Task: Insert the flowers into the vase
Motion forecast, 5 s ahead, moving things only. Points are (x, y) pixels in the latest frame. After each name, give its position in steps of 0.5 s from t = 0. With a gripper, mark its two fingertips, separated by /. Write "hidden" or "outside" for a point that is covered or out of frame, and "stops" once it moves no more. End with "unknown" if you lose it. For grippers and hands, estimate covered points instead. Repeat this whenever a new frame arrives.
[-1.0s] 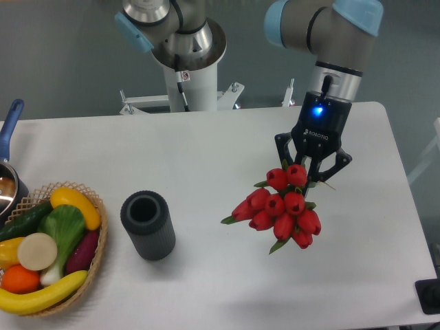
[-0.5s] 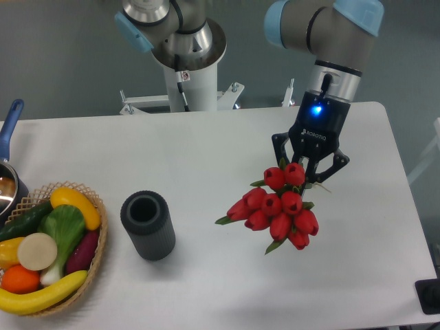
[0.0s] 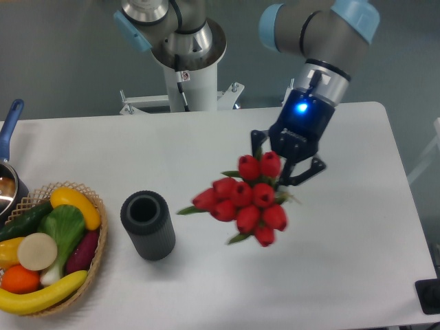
red tulip bouquet: (249, 197) (169, 168) (107, 143) (88, 139) (92, 153) (95, 170) (100, 187) (104, 196) (109, 201) (118, 205) (122, 208)
gripper: (272, 201)/(259, 194) (195, 190)/(184, 180) (118, 166)/(110, 155) (113, 166)/(105, 154) (113, 177)/(105, 165) (117, 192)/(109, 180) (121, 203)/(113, 191) (122, 207)/(115, 196) (124, 211)/(117, 200) (136, 216)/(128, 203) (141, 220)/(130, 202)

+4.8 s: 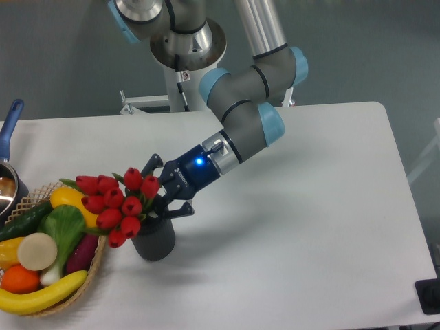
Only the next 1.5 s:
gripper: (138, 218)/(129, 202) (147, 225)/(129, 195) (176, 221)/(152, 187) (296, 177)/(260, 160)

